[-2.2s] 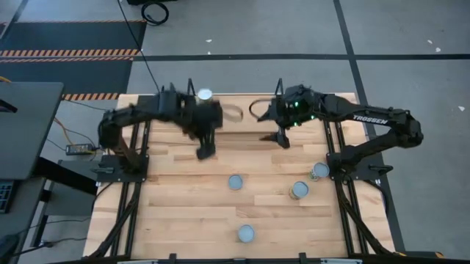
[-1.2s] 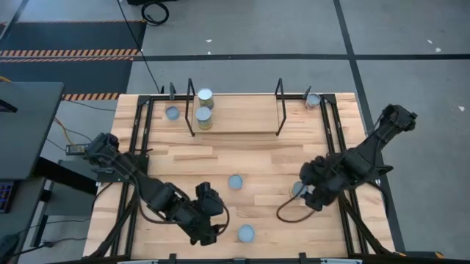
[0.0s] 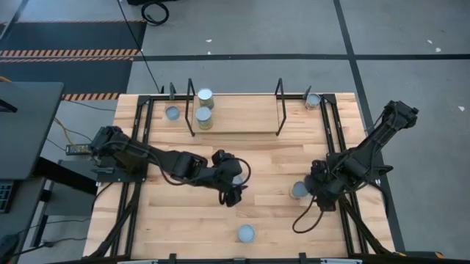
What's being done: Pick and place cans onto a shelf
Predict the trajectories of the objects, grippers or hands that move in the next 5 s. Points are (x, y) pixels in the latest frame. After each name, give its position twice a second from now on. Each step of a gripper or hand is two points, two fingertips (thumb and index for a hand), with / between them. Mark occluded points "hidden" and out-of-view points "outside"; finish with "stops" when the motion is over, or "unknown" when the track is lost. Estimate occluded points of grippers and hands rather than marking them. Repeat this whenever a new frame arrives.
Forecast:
can with orange and white label: (299, 191) (297, 186) (294, 182) (285, 166) (264, 125) (264, 117) stops
human hand: outside outside outside outside outside (285, 263)/(290, 254) (287, 263)/(292, 250) (288, 263)/(293, 250) (287, 263)/(292, 251) (287, 263)/(292, 252) (295, 263)/(300, 247)
robot's left gripper: (241, 168)/(248, 186) (241, 166)/(247, 184) (240, 167)/(246, 185) (222, 143)/(231, 159) (201, 126)/(210, 142) (190, 109)/(197, 126) (188, 100)/(196, 117) (189, 98)/(197, 115) stops
robot's right gripper: (312, 201)/(309, 181) (305, 200)/(299, 181) (302, 198)/(298, 183) (287, 173)/(282, 159) (264, 127)/(259, 114) (267, 124)/(262, 113) (269, 122)/(264, 109) (268, 121)/(264, 107) (257, 119)/(255, 104) (259, 118)/(258, 103) (261, 108)/(262, 92)

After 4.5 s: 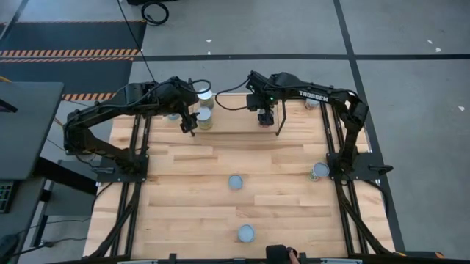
human hand: (287, 263)/(292, 252) (295, 263)/(300, 247) (296, 263)/(301, 249) (296, 263)/(302, 250) outside outside outside outside outside outside outside
robot's left gripper: (192, 95)/(199, 113) (192, 96)/(199, 114) (191, 99)/(198, 116) (191, 99)/(198, 116) (191, 98)/(199, 116) (196, 94)/(205, 111) (200, 117)/(207, 134) (196, 133)/(202, 151) (196, 139)/(202, 158) (198, 133)/(205, 151) (199, 129)/(209, 146)
robot's right gripper: (259, 118)/(258, 103) (261, 108)/(262, 92) (265, 114)/(265, 100) (265, 117)/(265, 103) (265, 114)/(266, 98) (275, 138)/(275, 121) (305, 188)/(302, 169) (319, 201)/(321, 181) (321, 200)/(322, 179) (321, 186)/(321, 167) (315, 178)/(318, 160)

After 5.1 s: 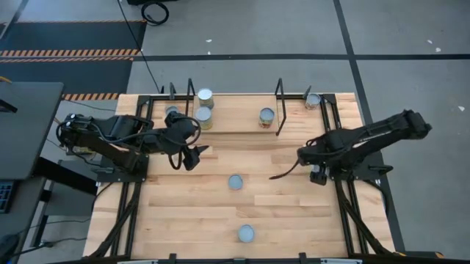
can with green and white label: (319, 172) (321, 172) (316, 169) (293, 153) (262, 122) (260, 99) (261, 97) (261, 101) (264, 102) stops
robot's left gripper: (200, 129)/(209, 146) (200, 129)/(208, 147) (198, 128)/(205, 148) (191, 120)/(199, 139) (185, 103)/(195, 120) (181, 70)/(195, 84) (178, 54)/(192, 68) (186, 69)/(196, 85) stops
robot's right gripper: (315, 178)/(319, 161) (316, 180)/(323, 164) (319, 180)/(325, 167) (295, 165)/(301, 153) (261, 116)/(266, 103) (264, 95)/(265, 82) (266, 98)/(266, 86) (265, 102)/(264, 89) (270, 101)/(265, 90) (271, 105)/(267, 93) (271, 106)/(267, 92)

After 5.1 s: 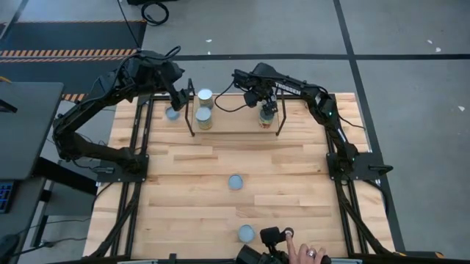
human hand: (283, 260)/(288, 234) (294, 262)/(301, 242) outside outside outside outside outside outside outside outside outside
robot's left gripper: (185, 71)/(194, 89) (186, 69)/(195, 86) (186, 69)/(196, 85) (187, 65)/(198, 81) (186, 62)/(198, 78) (181, 60)/(193, 76) (174, 77)/(183, 95) (176, 120)/(178, 140) (165, 138)/(170, 155) (166, 134)/(172, 152) (166, 133)/(173, 151)
robot's right gripper: (270, 106)/(266, 92) (268, 103)/(266, 88) (265, 97)/(268, 93) (265, 101)/(265, 101) (263, 97)/(263, 97) (262, 96)/(262, 96) (259, 117)/(259, 117) (243, 162)/(243, 158) (237, 193)/(232, 175) stops

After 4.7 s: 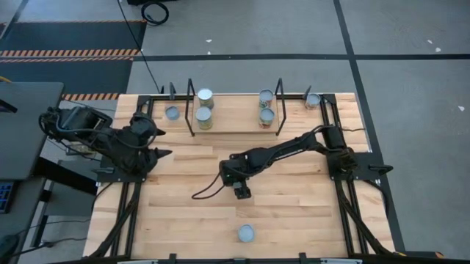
short can with orange label: (236, 182) (236, 182) (239, 168) (245, 133) (248, 120) stops
robot's left gripper: (166, 134)/(172, 152) (166, 132)/(173, 151) (165, 125)/(170, 145) (158, 103)/(170, 122) (164, 80)/(179, 98) (162, 68)/(179, 84) (151, 78)/(169, 88) (151, 97)/(167, 99) (156, 113)/(169, 104) (162, 119)/(173, 109) (161, 130)/(173, 121)
robot's right gripper: (235, 191)/(232, 173) (236, 191)/(233, 176) (229, 176)/(228, 163) (237, 124)/(238, 111) (247, 126)/(247, 115) (246, 128)/(247, 114) (237, 105)/(241, 87) (254, 90)/(261, 71) (263, 89)/(267, 67) (263, 85)/(269, 64) (265, 81)/(271, 61)

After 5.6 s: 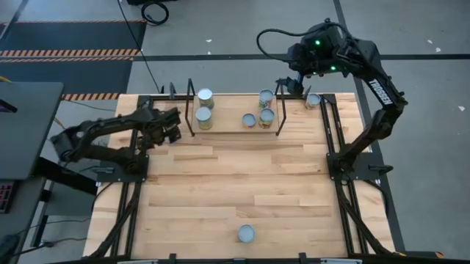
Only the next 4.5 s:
short can with silver lid: hidden hidden hidden (175, 133) (180, 145) hidden hidden hidden hidden hidden
robot's left gripper: (156, 147)/(171, 143) (168, 129)/(180, 138) (167, 127)/(179, 135) (169, 128)/(181, 135) (177, 141)/(187, 149) (185, 161)/(190, 168) (183, 154)/(190, 165) (179, 150)/(190, 162) (179, 154)/(190, 165) (183, 156)/(191, 165)
robot's right gripper: (275, 82)/(281, 63) (275, 83)/(281, 63) (273, 81)/(279, 61) (273, 81)/(280, 61) (274, 81)/(280, 62) (273, 86)/(279, 66) (269, 95)/(276, 78) (265, 103)/(276, 89) (264, 109)/(275, 95) (264, 109)/(275, 94)

